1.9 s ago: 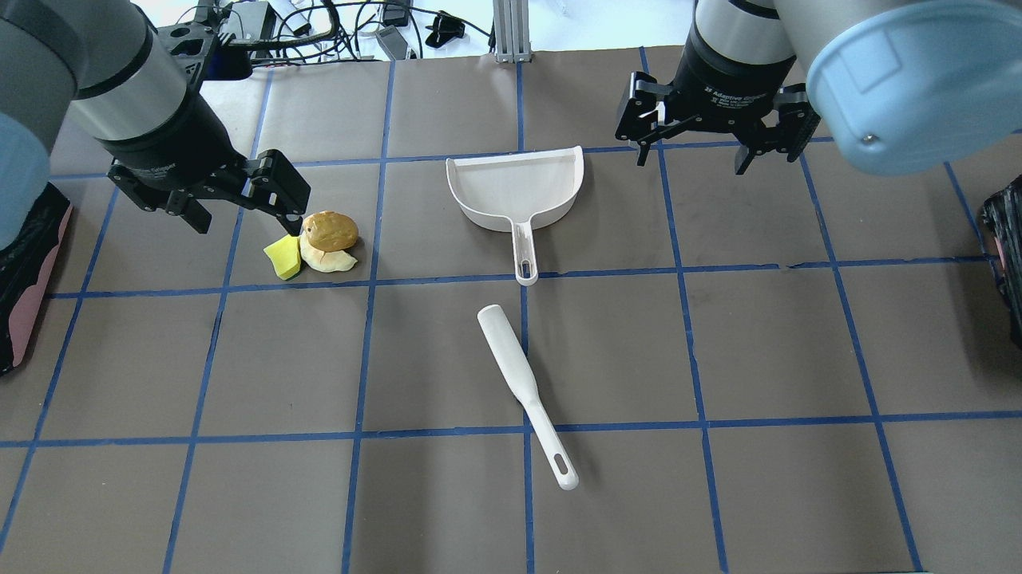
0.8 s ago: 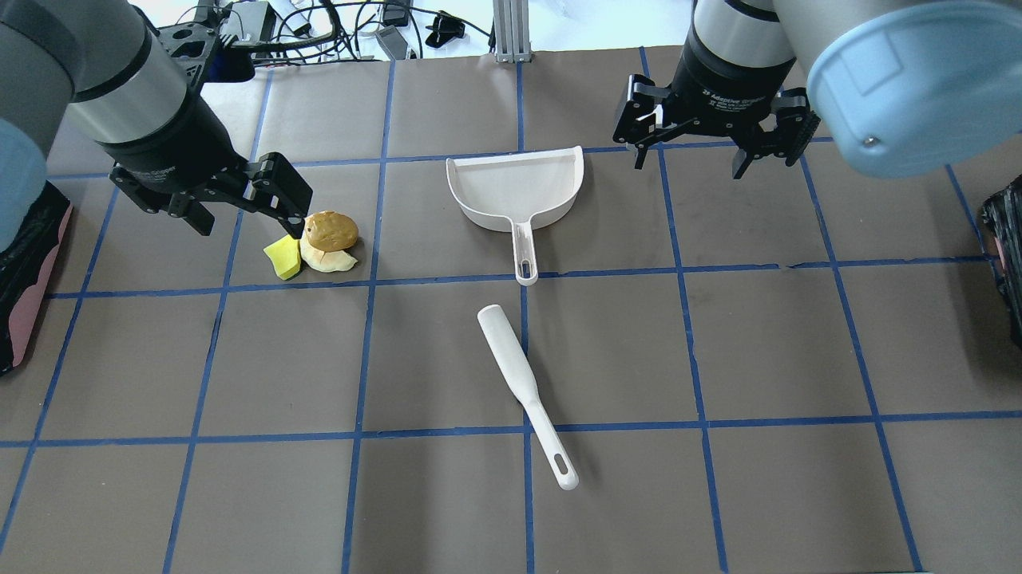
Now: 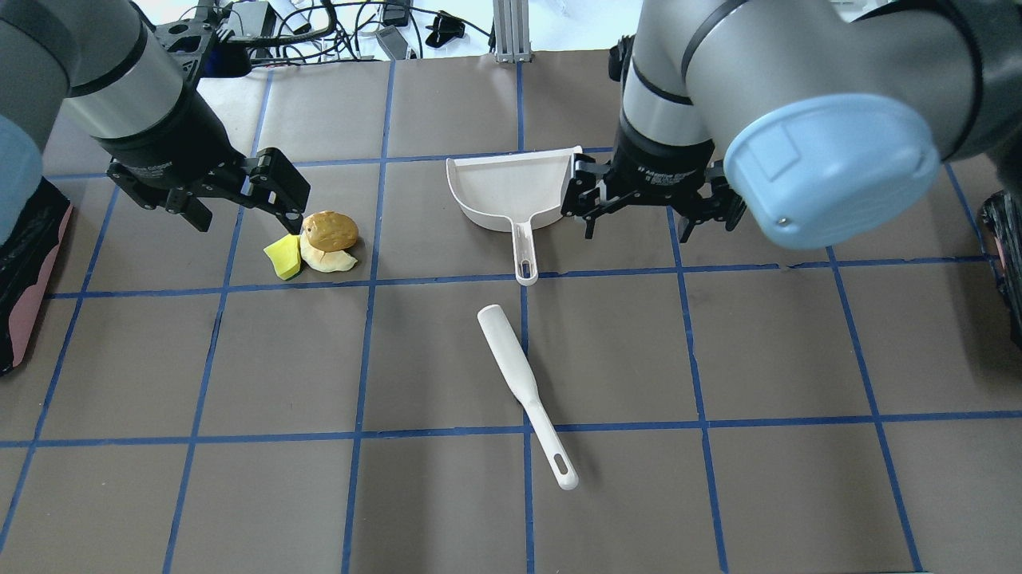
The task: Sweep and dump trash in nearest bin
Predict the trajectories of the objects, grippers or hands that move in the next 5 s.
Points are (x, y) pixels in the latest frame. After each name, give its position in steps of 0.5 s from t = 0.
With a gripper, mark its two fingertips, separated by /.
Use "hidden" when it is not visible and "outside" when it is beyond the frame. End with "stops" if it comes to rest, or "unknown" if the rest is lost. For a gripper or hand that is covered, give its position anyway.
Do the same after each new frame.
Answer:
white dustpan: (516, 198) (516, 198) (516, 198) (516, 198) (516, 198) (516, 198) (516, 198) (516, 198) (528, 195) (498, 156) (372, 92)
white hand brush: (525, 392) (525, 392) (525, 392) (525, 392) (529, 392) (530, 392) (540, 396) (543, 397) (541, 391) (542, 380) (535, 353)
robot's left gripper: (213, 225)/(296, 228) (210, 197)/(293, 197) (251, 150)/(329, 147) (379, 152)/(446, 147) (453, 184)/(514, 177) (498, 219)/(556, 211) (502, 242)/(560, 240) (505, 257)/(552, 257) (519, 260)/(541, 260) (483, 217)/(504, 217) (315, 148)/(337, 152)
robot's right gripper: (592, 232)/(678, 236) (535, 346)/(613, 339) (512, 428)/(581, 414) (527, 460)/(586, 443) (543, 458)/(570, 449) (545, 458)/(563, 453) (539, 463)/(558, 462) (533, 462)/(553, 465) (529, 456)/(548, 459) (521, 444)/(540, 451) (493, 407)/(509, 418)

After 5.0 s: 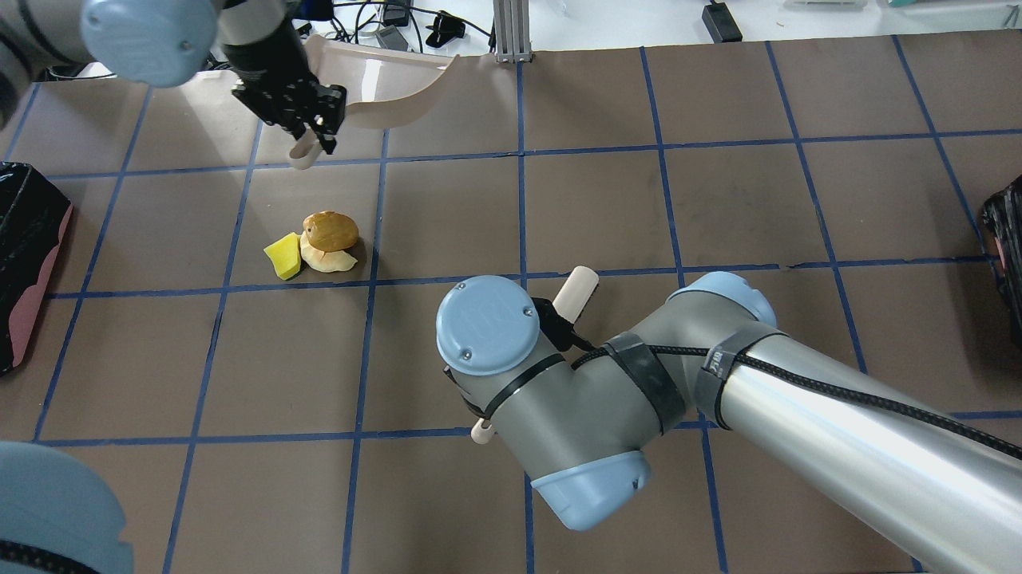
white dustpan: (370, 91) (219, 123) (151, 190) (163, 234) (185, 234) (207, 234) stops
white hand brush: (535, 352) (467, 307) (416, 277) (389, 269) (366, 274) (343, 279) (328, 296) (303, 307) (291, 305) (282, 291) (261, 281)
robot's left gripper: (313, 148)/(335, 151) (109, 166)/(124, 177) (16, 209)/(19, 226) (50, 236)/(46, 254) (71, 235)/(66, 252) (97, 223)/(91, 240) (107, 222)/(102, 238) (109, 223)/(104, 240) (109, 222)/(104, 239) (113, 215)/(108, 232) (115, 212)/(109, 228)
robot's right gripper: (493, 406)/(509, 417) (426, 357)/(441, 368) (379, 321)/(392, 333) (352, 312)/(364, 324) (324, 301)/(336, 313) (295, 303)/(303, 316) (278, 316)/(284, 331) (255, 332)/(264, 346) (243, 340)/(255, 351) (244, 331)/(258, 339) (233, 333)/(250, 336)

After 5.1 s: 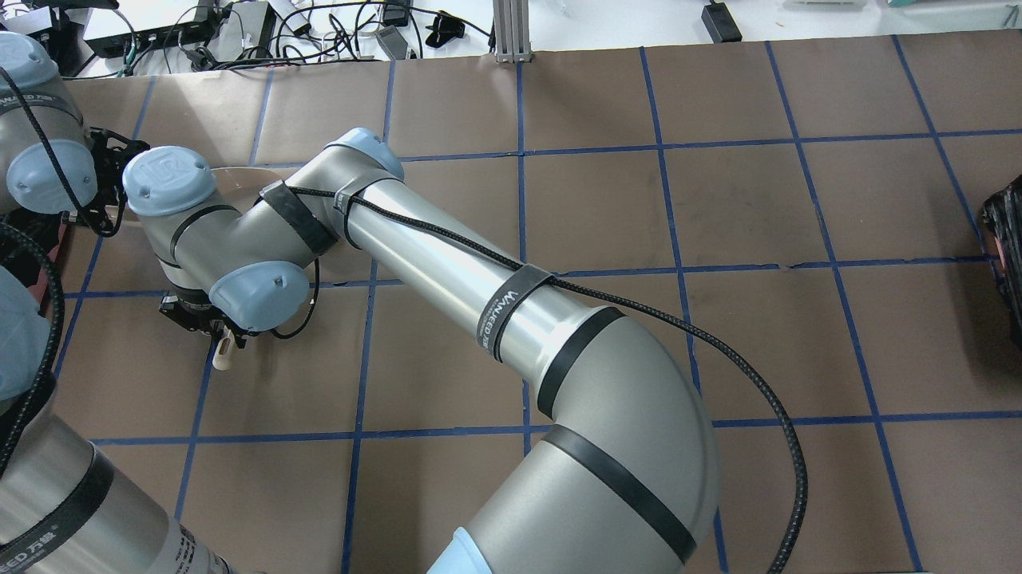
white dustpan: (214, 233) (214, 233) (212, 233) (210, 233) (208, 233) (208, 233) (208, 233) (208, 233) (210, 232) (210, 226) (174, 205)
white hand brush: (252, 281) (232, 268) (270, 238) (315, 207) (331, 206) (321, 217) (285, 228) (247, 238) (286, 222) (370, 226) (463, 299)
yellow sponge piece: hidden hidden hidden (198, 247) (198, 247) (198, 248) (195, 251) (190, 255) (192, 255) (195, 249) (162, 237)
brown bread roll: hidden hidden hidden hidden hidden hidden hidden (211, 226) (214, 225) (215, 221) (177, 204)
pale curved bread piece: hidden hidden hidden hidden hidden hidden hidden hidden (231, 203) (234, 197) (195, 174)
robot's right gripper: (225, 338)/(244, 340) (219, 337)/(239, 336) (216, 277)/(235, 282) (268, 232)/(282, 243) (282, 240)/(293, 252) (274, 263)/(288, 271) (271, 284)/(289, 286) (247, 305)/(265, 302) (281, 281)/(299, 281) (361, 295)/(381, 297) (468, 374)/(487, 376)

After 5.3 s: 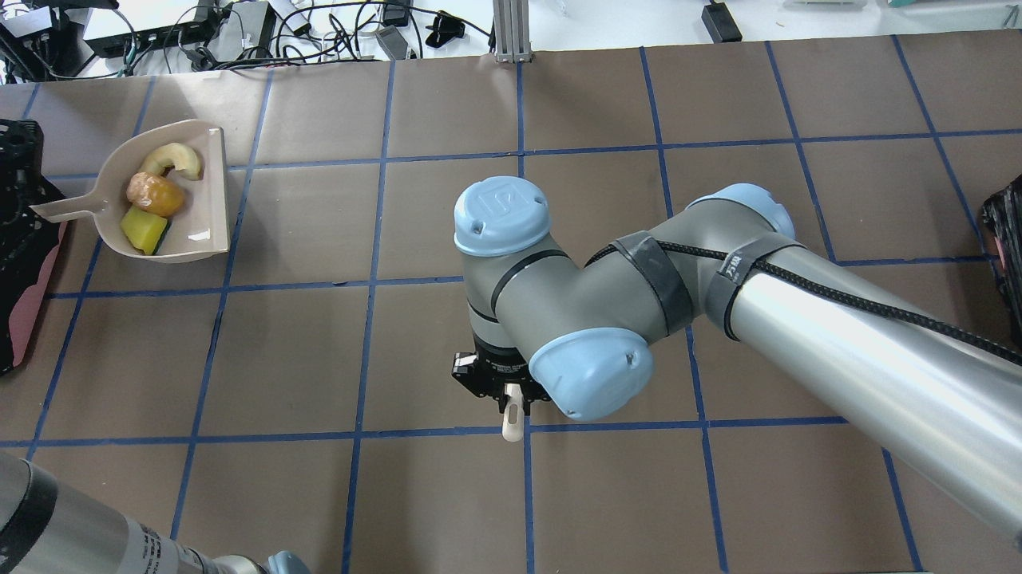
white dustpan: (153, 193) (61, 190) hidden hidden hidden hidden hidden hidden hidden hidden hidden
white hand brush: (516, 340) (519, 362) (520, 371) (520, 378) stops
yellow sponge piece: (144, 230) (49, 231) hidden hidden hidden hidden hidden hidden hidden hidden hidden
brown bread roll: (155, 195) (56, 193) hidden hidden hidden hidden hidden hidden hidden hidden hidden
pale curved bread piece: (173, 161) (72, 158) hidden hidden hidden hidden hidden hidden hidden hidden hidden
robot's left gripper: (56, 211)/(55, 229) outside outside outside outside outside outside outside outside outside outside
robot's right gripper: (504, 405)/(524, 407) (511, 428)/(531, 429) (510, 436)/(530, 436) (514, 439)/(533, 439) (514, 436)/(534, 436) (502, 433)/(546, 434) (500, 424)/(547, 425) (495, 338)/(553, 337) (544, 221)/(621, 220) (632, 182)/(725, 181) (664, 169)/(756, 170)

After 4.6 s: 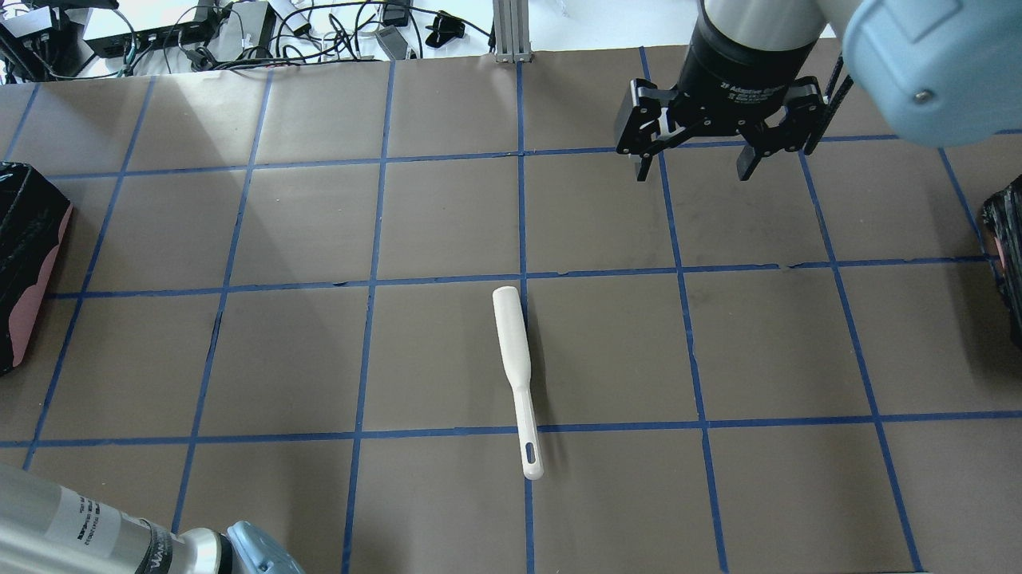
white dustpan: hidden hidden hidden (22, 80) (166, 50) (308, 76) (395, 122) (452, 158) (486, 185) (499, 191) (511, 196)
robot's left gripper: outside outside outside outside (37, 92)/(55, 112) (233, 134)/(256, 145) (338, 196)/(361, 202) (409, 232)/(431, 235) (451, 258)/(473, 261) (472, 271)/(494, 273) (490, 272)/(512, 273)
robot's right gripper: (642, 175)/(736, 174) (666, 171)/(758, 171) (662, 174)/(753, 175) (662, 162)/(752, 162) (661, 148)/(750, 148) (659, 141)/(748, 142) (659, 142)/(748, 143) (658, 143)/(746, 143) (657, 140)/(745, 141) (654, 133)/(742, 135) (654, 132)/(741, 134)

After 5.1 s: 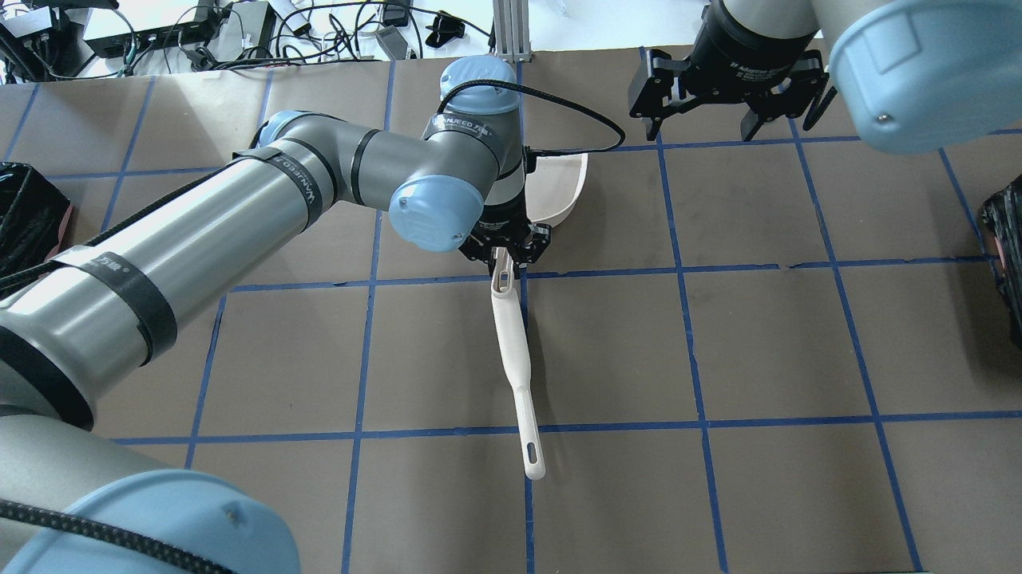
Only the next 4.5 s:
robot's left gripper: (495, 274)/(516, 275) (501, 280)/(522, 280) (507, 283)/(528, 283) (511, 277)/(531, 277) (517, 278)/(541, 277) (493, 265)/(551, 264) (443, 244)/(503, 246) (358, 195)/(423, 192) (238, 150)/(311, 153) (152, 172)/(232, 177)

